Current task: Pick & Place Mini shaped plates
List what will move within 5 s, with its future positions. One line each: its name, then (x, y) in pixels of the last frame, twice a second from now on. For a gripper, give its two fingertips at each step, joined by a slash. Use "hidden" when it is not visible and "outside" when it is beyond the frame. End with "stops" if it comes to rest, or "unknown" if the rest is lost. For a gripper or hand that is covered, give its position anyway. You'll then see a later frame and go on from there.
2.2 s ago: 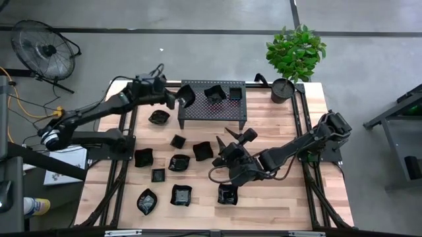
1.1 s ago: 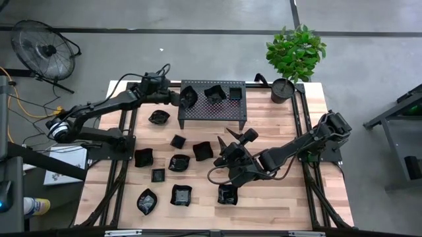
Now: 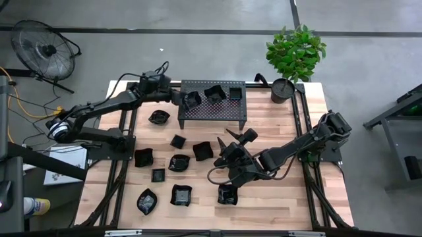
robot's left gripper: (185, 92)/(186, 93) (183, 85)/(184, 87) (160, 95)/(162, 96) (156, 108)/(157, 110) (152, 105)/(153, 107) (151, 106)/(153, 108) (152, 108)/(153, 110) stops
robot's right gripper: (218, 136)/(226, 129) (218, 139)/(226, 131) (217, 145)/(224, 137) (216, 149)/(222, 141) stops

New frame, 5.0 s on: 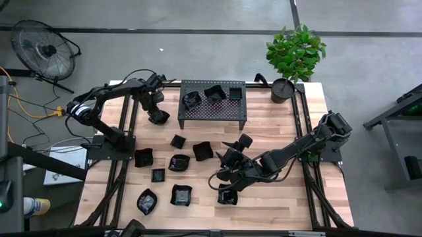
black leaf-shaped mini plate: (159, 117) (159, 117) (158, 118) (158, 118) (158, 118) (158, 118) (156, 113) (155, 107) (170, 95) (186, 85) (193, 90)
robot's left gripper: (154, 111)/(155, 113) (154, 111)/(156, 113) (155, 112)/(155, 112) (156, 112)/(156, 112) (156, 111)/(156, 111) (155, 112)/(155, 112) (151, 106)/(151, 106) (151, 99)/(151, 99) (158, 94)/(158, 94) (179, 81)/(179, 81) (184, 87)/(184, 87)

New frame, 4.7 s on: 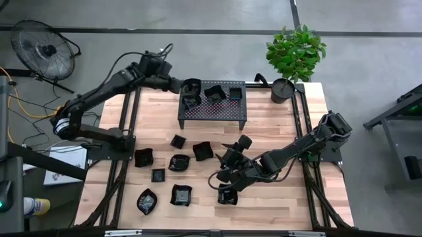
black leaf-shaped mini plate: (191, 88) (194, 91) (191, 93) (191, 93) (191, 95) (191, 96) stops
robot's left gripper: (183, 84)/(183, 84) (185, 89)/(185, 89) (181, 92)/(181, 92) (182, 93)/(182, 93) (181, 93)/(181, 93) (181, 92)/(183, 92) (182, 89)/(185, 90) (179, 89)/(181, 93) (174, 104)/(175, 108) (177, 128)/(177, 133) (175, 147)/(176, 152)
robot's right gripper: (216, 153)/(222, 145) (216, 156)/(222, 147) (217, 157)/(223, 148) (217, 157)/(223, 149) (218, 157)/(223, 148) (218, 157)/(223, 148) (218, 157)/(224, 148) (228, 152)/(235, 144) (234, 148)/(240, 140) (243, 152)/(249, 146) (240, 155)/(246, 148)

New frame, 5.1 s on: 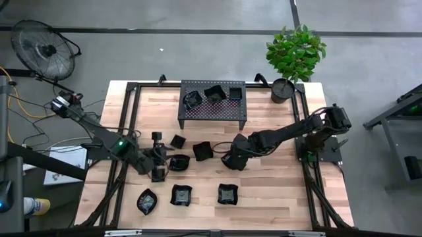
black leaf-shaped mini plate: (231, 160) (231, 160) (231, 160) (232, 160) (234, 161) (235, 161) (235, 161) (235, 161) (237, 161) (237, 159) (235, 151)
robot's left gripper: (175, 149)/(175, 154) (172, 160)/(172, 165) (171, 163)/(171, 167) (171, 163)/(171, 168) (171, 163)/(171, 168) (171, 163)/(171, 168) (171, 163)/(171, 168) (171, 163)/(171, 168) (171, 163)/(171, 168) (171, 163)/(171, 167) (172, 159)/(172, 164)
robot's right gripper: (238, 157)/(244, 150) (239, 159)/(243, 152) (239, 160)/(243, 153) (240, 161)/(244, 155) (238, 159)/(242, 153) (240, 158)/(242, 155) (239, 157)/(242, 154) (239, 157)/(242, 153) (239, 156)/(242, 153) (240, 152)/(240, 152) (238, 144)/(238, 144)

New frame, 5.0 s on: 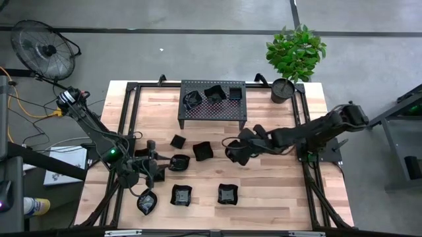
black leaf-shaped mini plate: (235, 151) (224, 144) (215, 138) (208, 135) (203, 133) (201, 133) (200, 130) (199, 127) stops
robot's left gripper: (172, 159)/(172, 164) (172, 153)/(172, 158) (176, 140)/(178, 144) (189, 132)/(191, 136) (192, 131)/(194, 136) (192, 130)/(194, 134) (191, 128)/(193, 133) (189, 125)/(192, 129) stops
robot's right gripper: (238, 144)/(238, 144) (229, 138)/(229, 138) (222, 133)/(222, 133) (213, 134)/(213, 134) (210, 130)/(210, 130) (208, 130)/(208, 130) (206, 129)/(207, 129) (206, 124)/(206, 124) stops

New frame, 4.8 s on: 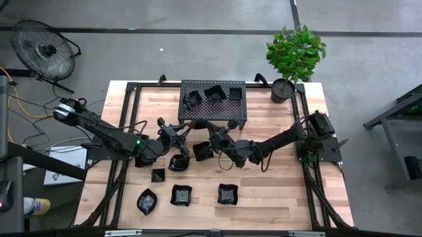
black leaf-shaped mini plate: (198, 124) (199, 126) (199, 126) (196, 123) (192, 111) (188, 99) (188, 94) (190, 93) (191, 93) (191, 96) (191, 98)
robot's left gripper: (189, 123)/(192, 126) (190, 124)/(190, 124) (190, 125)/(190, 125) (188, 119)/(188, 119) (183, 105)/(183, 105) (181, 94)/(181, 94) (182, 93)/(182, 93) (183, 92)/(183, 92) stops
robot's right gripper: (206, 121)/(206, 121) (205, 122)/(205, 122) (203, 124)/(205, 121) (210, 125)/(218, 118) (222, 129)/(231, 124) (222, 138)/(231, 132) stops

